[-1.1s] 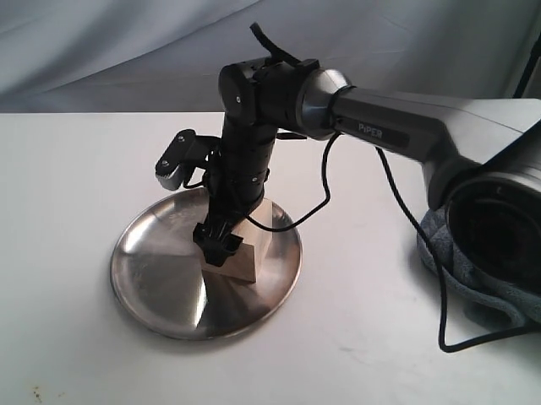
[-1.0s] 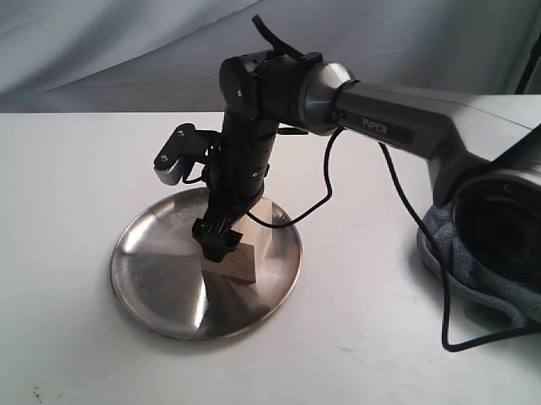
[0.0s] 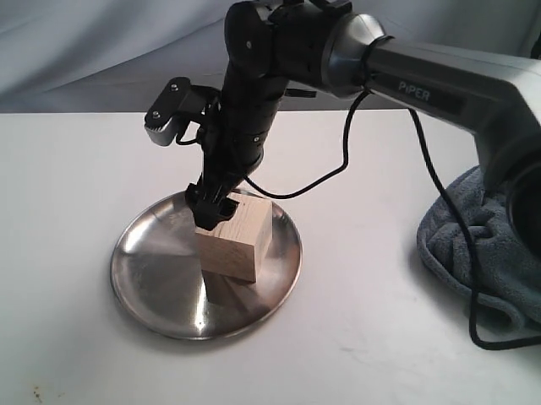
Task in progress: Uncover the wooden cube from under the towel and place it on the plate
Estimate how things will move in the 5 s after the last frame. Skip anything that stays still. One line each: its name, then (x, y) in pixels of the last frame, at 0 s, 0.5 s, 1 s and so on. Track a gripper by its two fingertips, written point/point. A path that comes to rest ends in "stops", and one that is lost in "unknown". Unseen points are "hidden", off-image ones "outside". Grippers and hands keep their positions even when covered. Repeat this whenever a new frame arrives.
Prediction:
robot's right gripper: (204, 227)/(230, 169) (220, 201)/(248, 150) (286, 160)/(299, 147) (384, 136)/(393, 132) (449, 90)/(460, 87) (486, 73)/(499, 69) (526, 86)/(539, 82) outside outside outside outside

